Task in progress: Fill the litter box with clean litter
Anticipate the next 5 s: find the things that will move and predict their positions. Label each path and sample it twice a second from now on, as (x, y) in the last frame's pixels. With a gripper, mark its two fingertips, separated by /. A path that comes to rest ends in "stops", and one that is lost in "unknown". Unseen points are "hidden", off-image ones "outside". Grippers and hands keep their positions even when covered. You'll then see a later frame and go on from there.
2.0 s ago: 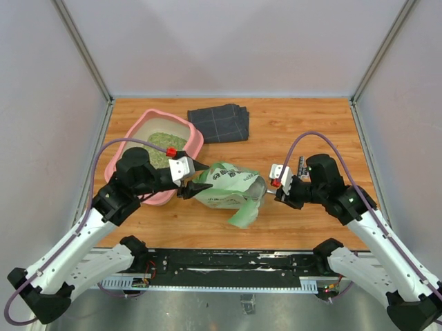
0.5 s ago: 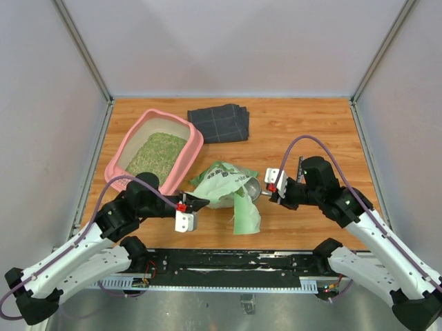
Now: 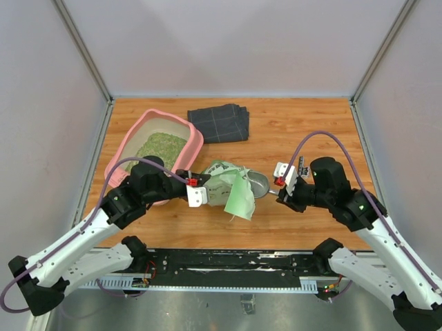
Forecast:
green litter bag: (227, 188) (226, 186) (226, 184) (226, 182) (227, 179) (227, 177) (229, 177) (229, 177) (226, 187) (225, 192) (225, 192)
metal scoop: (262, 187) (267, 187) (272, 186) (276, 185) (280, 181) (278, 172) (270, 160) (250, 144) (225, 128) (198, 125) (180, 133)
robot's left gripper: (210, 176)/(210, 176) (207, 169)/(207, 169) (207, 169)/(207, 169) (206, 166)/(206, 166) (205, 166)/(205, 166) (204, 166)/(204, 166) (206, 169)/(206, 169) (206, 167)/(206, 168) (175, 141)/(193, 162) (125, 136)/(158, 152) (73, 148)/(112, 157)
robot's right gripper: (277, 200)/(278, 195) (284, 200)/(286, 195) (287, 201)/(290, 196) (292, 200)/(294, 195) (298, 196)/(301, 191) (295, 188)/(298, 183) (288, 177)/(291, 172) (266, 160)/(268, 155) (241, 136)/(243, 131) (214, 133)/(215, 128) (200, 134)/(198, 129)

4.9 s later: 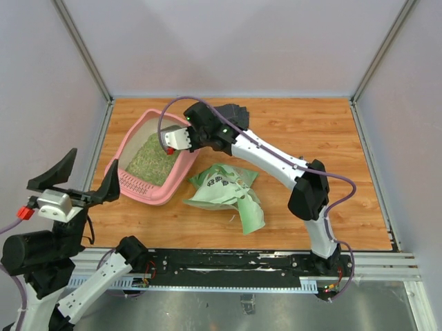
metal scoop: (181, 133) (176, 134) (171, 131) (172, 126) (229, 139) (265, 165) (278, 178) (278, 190) (277, 191) (260, 185) (256, 180)
robot's left gripper: (79, 147)/(117, 156) (63, 150)/(104, 157) (71, 150)/(111, 158) (102, 150)/(135, 163) (167, 155)/(181, 171) (214, 180)/(215, 198) (226, 194)/(226, 204) (226, 184)/(226, 184) (224, 181)/(224, 181) (223, 186)/(223, 186) (216, 181)/(216, 183)
robot's right gripper: (200, 134)/(199, 130) (193, 126)/(190, 123) (186, 121)/(182, 118) (192, 119)/(190, 115) (252, 143)/(253, 138) (291, 174)/(293, 169) (308, 188)/(310, 182) (307, 202)/(308, 196) (307, 199)/(308, 192) (287, 188)/(288, 182) (284, 182)/(284, 176)

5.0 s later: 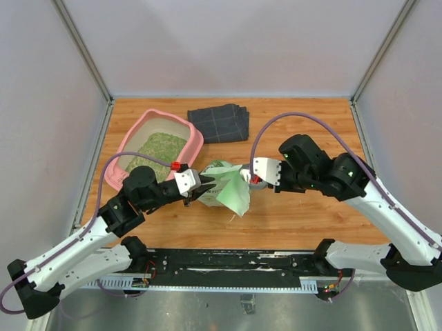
metal scoop: (256, 179) (257, 180) (251, 184) (246, 183) (247, 186) (242, 189) (241, 190) (236, 190) (232, 185) (250, 185) (243, 188)
robot's left gripper: (215, 180)/(216, 184) (204, 170)/(211, 187) (206, 177)/(206, 178) (205, 180)/(205, 180) (203, 181)/(203, 181) (202, 181)/(202, 182) (204, 184)/(208, 196) (207, 190)/(207, 190) (205, 188)/(205, 188) (207, 190)/(207, 190) (207, 193)/(207, 193)
robot's right gripper: (285, 181)/(285, 175) (290, 184)/(290, 179) (283, 188)/(283, 183) (274, 187)/(275, 182) (285, 192)/(285, 186) (285, 196)/(286, 190) (286, 194)/(287, 188) (273, 194)/(273, 188) (256, 186)/(257, 180) (277, 192)/(278, 186) (280, 195)/(282, 189)

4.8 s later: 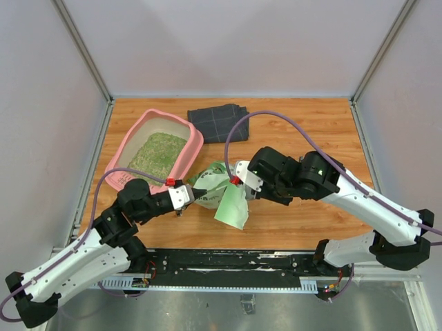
metal scoop: (242, 188) (244, 188) (238, 187) (236, 187) (235, 187) (227, 189) (224, 186) (224, 182) (225, 180) (229, 180) (232, 179)
robot's left gripper: (207, 193)/(207, 193) (208, 195)/(208, 195) (208, 192)/(208, 192) (208, 194)/(208, 194) (209, 196)/(209, 196) (209, 197)/(209, 197) (209, 194)/(209, 194) (211, 190)/(211, 190) (210, 185)/(210, 185) stops
robot's right gripper: (276, 196)/(277, 190) (282, 194)/(283, 189) (267, 193)/(268, 187) (281, 193)/(282, 187) (276, 187)/(276, 181) (273, 187)/(272, 181) (254, 186)/(254, 181) (252, 183)/(252, 178) (255, 181)/(255, 177) (251, 187)/(252, 183) (248, 185)/(249, 180)

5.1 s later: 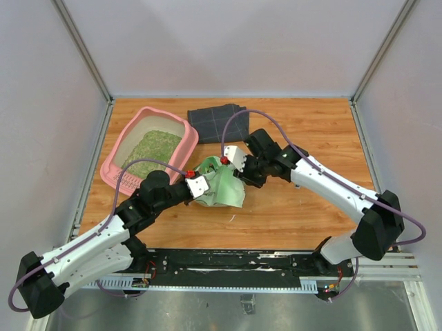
metal scoop: (233, 179) (233, 178) (237, 178) (237, 175) (232, 176) (233, 179) (234, 179) (241, 178) (247, 178) (253, 177) (258, 177)
robot's left gripper: (208, 182)/(208, 182) (208, 182)/(208, 182) (214, 182)/(214, 182) (222, 175)/(222, 175) (219, 178)/(219, 178) (219, 177)/(219, 177) (216, 175)/(216, 175) (211, 172)/(211, 172) (209, 172)/(209, 172) stops
robot's right gripper: (247, 183)/(249, 178) (243, 179)/(245, 172) (252, 179)/(253, 174) (259, 174)/(259, 170) (253, 181)/(254, 177) (246, 187)/(247, 182) (241, 185)/(242, 181) (253, 183)/(254, 179) (261, 186)/(263, 182) (269, 187)/(271, 183) (273, 189)/(276, 185)

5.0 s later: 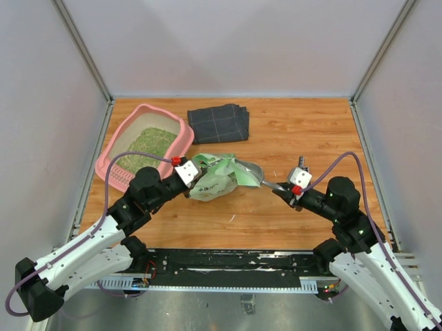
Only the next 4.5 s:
metal scoop: (258, 177) (264, 181) (268, 181) (274, 176) (272, 163) (256, 147) (219, 127) (189, 120) (176, 128) (171, 133)
robot's left gripper: (207, 170)/(207, 170) (205, 167)/(205, 167) (205, 164)/(205, 164) (204, 161)/(204, 161) (200, 163)/(200, 163) (202, 173)/(202, 173) (197, 173)/(202, 181) (135, 144)/(164, 157) (93, 148)/(126, 152) (101, 152)/(132, 153)
robot's right gripper: (273, 189)/(276, 185) (279, 193)/(282, 188) (283, 193)/(285, 189) (288, 189)/(292, 185) (289, 177)/(292, 173) (273, 161)/(277, 157) (237, 134)/(240, 130) (198, 121)/(199, 116) (184, 131)/(183, 127) (181, 132)/(178, 129)

